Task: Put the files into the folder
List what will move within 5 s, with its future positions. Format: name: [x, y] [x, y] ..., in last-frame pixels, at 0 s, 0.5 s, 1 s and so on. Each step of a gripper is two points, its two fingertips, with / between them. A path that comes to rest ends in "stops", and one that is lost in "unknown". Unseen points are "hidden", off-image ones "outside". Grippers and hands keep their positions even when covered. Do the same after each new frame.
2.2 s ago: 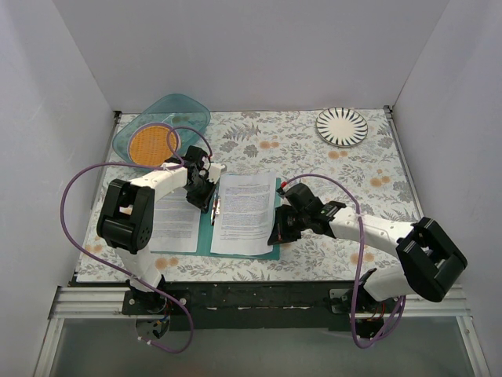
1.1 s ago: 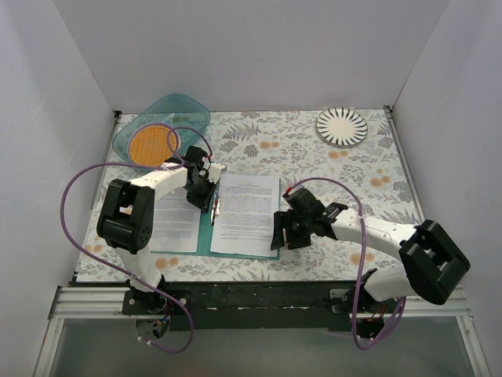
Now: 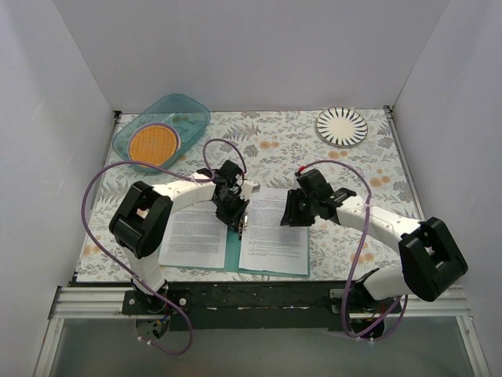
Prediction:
printed paper sheet: [195, 228] [202, 229] [202, 229] [201, 229] [200, 229] [199, 229] [199, 229] [200, 232] [200, 236] stops
robot's left gripper: [236, 230]/[237, 230] [248, 226]/[249, 227] [247, 220]/[248, 220] [246, 204]/[253, 207] [246, 200]/[254, 203] [243, 203]/[254, 207] [248, 204]/[252, 206] [249, 204]/[252, 205] [246, 207]/[249, 208] [245, 223]/[248, 225] [244, 223]/[250, 226]
robot's right gripper: [281, 223]/[288, 224] [273, 222]/[280, 223] [269, 218]/[271, 219] [270, 224]/[270, 224] stops

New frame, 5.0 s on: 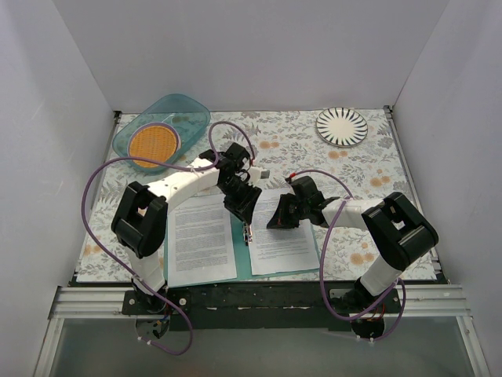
robot's left gripper: [244, 220]/[250, 223] [244, 208]/[247, 209] stops
robot's right gripper: [268, 226]/[268, 226] [269, 226]/[269, 226] [271, 228]/[271, 228] [252, 207]/[252, 207] [241, 218]/[241, 218] [237, 219]/[237, 219] [238, 227]/[238, 227] [239, 233]/[239, 233] [240, 238]/[240, 238] [240, 240]/[240, 240] [241, 242]/[241, 242]

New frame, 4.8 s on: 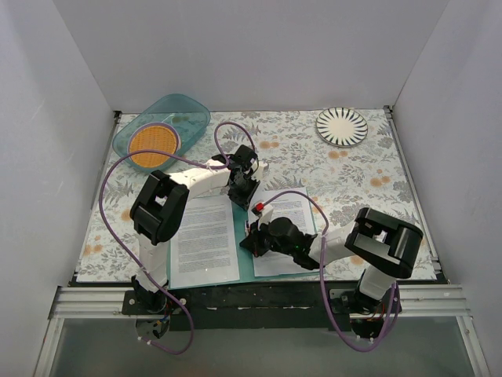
robot's left gripper: [245, 208]/[247, 209] [245, 208]/[247, 209] [246, 208]/[248, 209] [246, 208]/[248, 209] [246, 208]/[248, 209] [246, 208]/[248, 209] [246, 208]/[248, 209] [246, 208]/[248, 209] [246, 208]/[248, 209] [242, 183]/[252, 188] [195, 197]/[205, 199]
robot's right gripper: [241, 243]/[241, 243] [243, 238]/[243, 238] [243, 237]/[243, 237] [244, 239]/[244, 239] [246, 244]/[246, 244] [241, 244]/[241, 244] [241, 244]/[241, 244] [242, 240]/[242, 240] [242, 238]/[242, 238] [232, 227]/[243, 215] [220, 279]/[232, 254]

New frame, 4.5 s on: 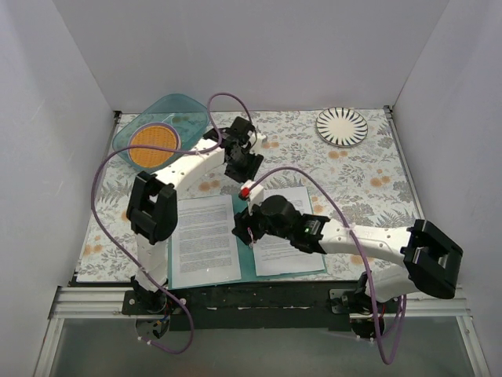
teal folder: [244, 237] [244, 237] [244, 237] [244, 237] [244, 237] [245, 230] [247, 222] [247, 220] [248, 221] [249, 225] [250, 226]
printed paper sheet: [283, 232] [283, 232] [283, 232] [283, 232] [283, 232] [285, 222] [286, 211] [286, 208] [287, 209] stops
printed paper sheet: [204, 241] [204, 241] [204, 241] [204, 241] [204, 241] [207, 235] [210, 229] [211, 227] [212, 229] [214, 236] [215, 239]
robot's left gripper: [240, 182]/[250, 186] [195, 197]/[205, 199] [198, 196]/[206, 198] [198, 196]/[206, 198] [199, 196]/[206, 198] [198, 191]/[205, 193] [196, 209]/[203, 210] [201, 186]/[208, 187] [208, 183]/[214, 184] [207, 197]/[213, 199] [207, 197]/[213, 199]
robot's right gripper: [231, 232]/[244, 218] [219, 280]/[231, 255] [212, 291]/[222, 265] [213, 288]/[223, 264] [211, 283]/[216, 273] [213, 271]/[213, 271] [230, 253]/[230, 253] [224, 282]/[239, 258] [217, 286]/[230, 262] [215, 286]/[228, 262] [214, 286]/[225, 267]

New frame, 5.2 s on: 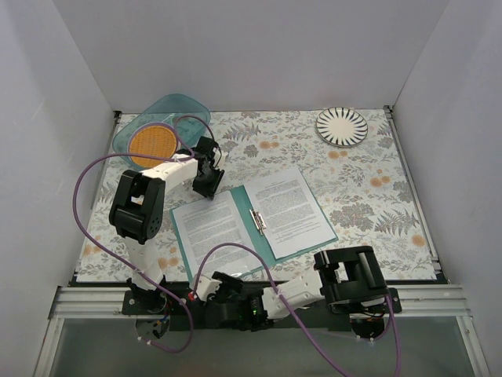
teal folder: [250, 225] [250, 222] [250, 220] [250, 218] [252, 215] [258, 210] [271, 204] [278, 202] [278, 209] stops
printed paper sheet: [215, 238] [215, 231] [215, 229] [214, 227] [216, 221] [223, 212] [238, 201] hidden hidden hidden hidden
robot's left gripper: [207, 197]/[213, 199] [207, 202]/[212, 205] [207, 204]/[213, 206] [208, 204]/[213, 206] [199, 184]/[220, 193] [141, 125]/[173, 126] [153, 147]/[181, 146] [169, 155]/[193, 156] [200, 175]/[222, 180] [217, 184]/[234, 188] [234, 184]/[246, 186]
robot's right gripper: [215, 285]/[222, 272] [217, 269]/[222, 261] [216, 277]/[229, 258] [218, 272]/[227, 260] [224, 259]/[224, 259] [232, 245]/[232, 245] [264, 219]/[264, 219] [292, 238]/[292, 238] [269, 246]/[289, 251] [302, 207]/[313, 212] [310, 195]/[316, 197]

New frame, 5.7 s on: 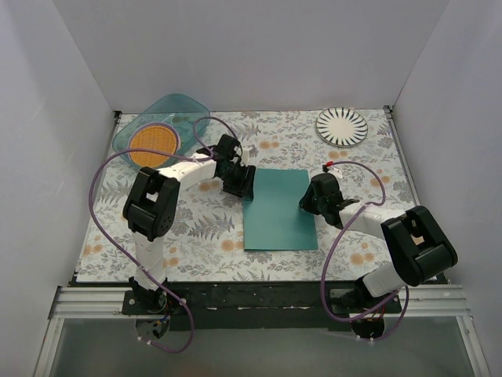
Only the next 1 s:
robot's left gripper: [243, 196]/[253, 198] [237, 209]/[247, 211] [234, 187]/[251, 193]
robot's right gripper: [300, 202]/[305, 203] [287, 208]/[291, 209] [287, 204]/[300, 207]

